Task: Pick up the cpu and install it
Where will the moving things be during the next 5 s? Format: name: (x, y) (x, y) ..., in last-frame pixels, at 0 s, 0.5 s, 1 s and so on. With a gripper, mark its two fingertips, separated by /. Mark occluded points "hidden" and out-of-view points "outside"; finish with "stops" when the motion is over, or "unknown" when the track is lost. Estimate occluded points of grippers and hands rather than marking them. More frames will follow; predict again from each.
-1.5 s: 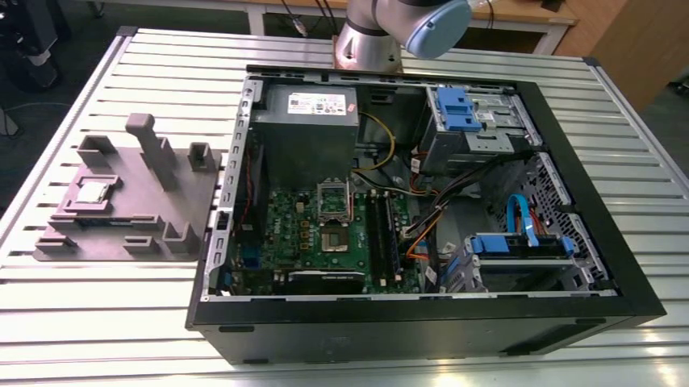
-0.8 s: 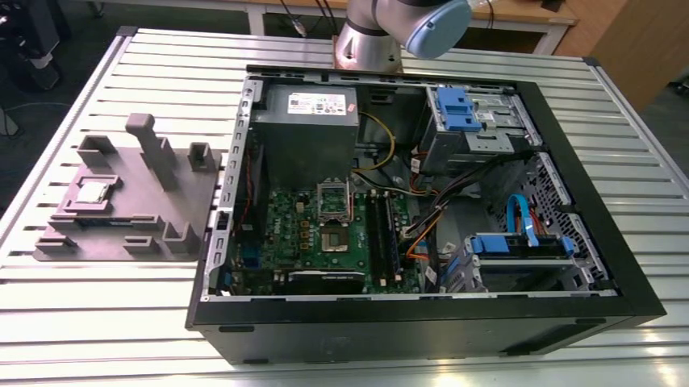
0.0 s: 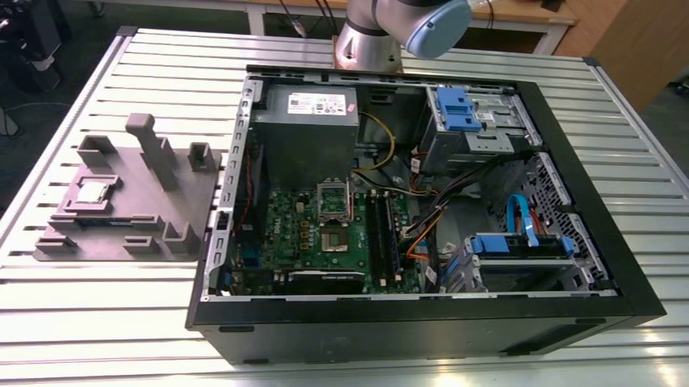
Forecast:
gripper: (53, 92)/(7, 89) (53, 96)/(8, 92) (53, 101)/(7, 97) (55, 106)/(9, 103) (55, 109)/(9, 106) (55, 110)/(9, 107) (55, 110)/(9, 107) (56, 111)/(10, 108) (56, 112)/(11, 109) stops

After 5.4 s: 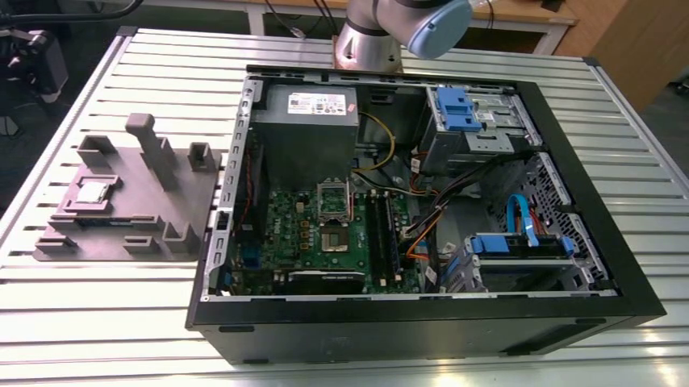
gripper: (58, 121)/(13, 119) (59, 125)/(13, 124) (60, 128)/(14, 127) (62, 131)/(17, 129) (63, 132)/(18, 131) stops

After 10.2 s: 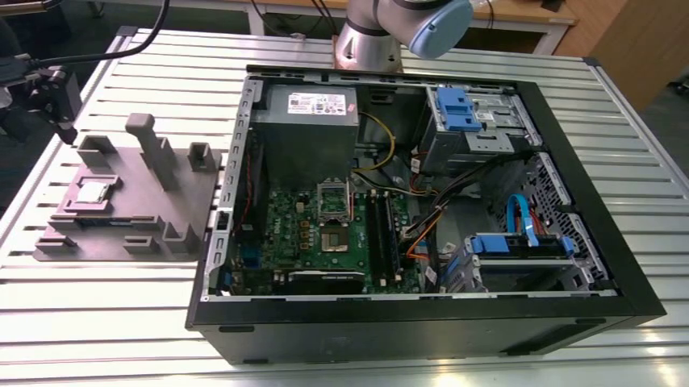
gripper: (73, 145)/(30, 144) (73, 146)/(30, 145) (73, 146)/(30, 145) (74, 146)/(31, 146) (76, 148)/(33, 148) (79, 153)/(36, 153) (82, 158)/(40, 158) (85, 162)/(44, 162) (87, 164)/(46, 164) stops

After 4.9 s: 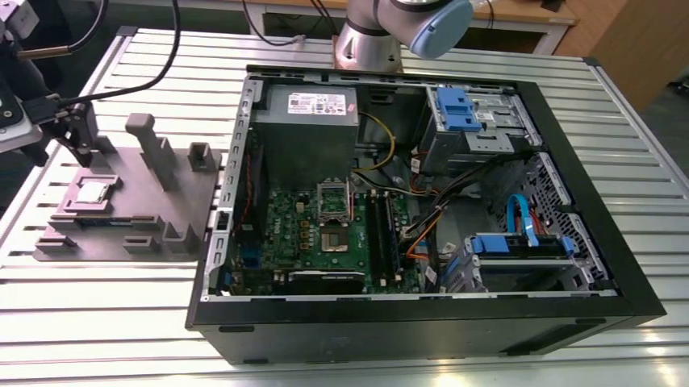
gripper: (89, 167)/(49, 167) (91, 169)/(51, 169) (93, 171)/(53, 171) (94, 173)/(54, 173) (94, 173)/(55, 173) (94, 173)/(55, 173) (95, 174)/(56, 174) (96, 175)/(57, 176) stops

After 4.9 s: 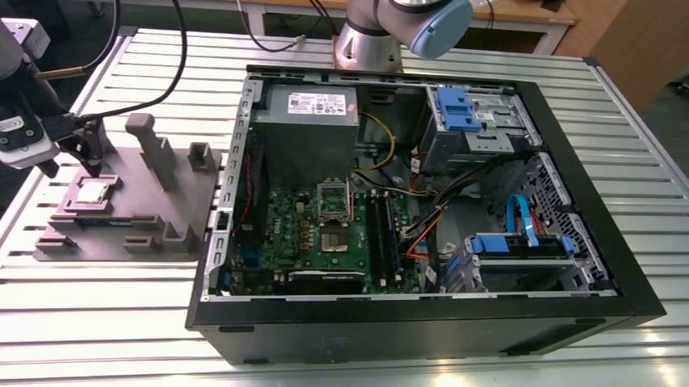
gripper: (99, 177)/(60, 179) (99, 177)/(60, 179) (99, 177)/(60, 179) (101, 177)/(57, 178) (101, 177)/(57, 178) (101, 177)/(57, 178) (102, 178)/(58, 179) (105, 180)/(61, 181) (108, 182)/(65, 183) (110, 185)/(68, 186) (112, 189)/(70, 190)

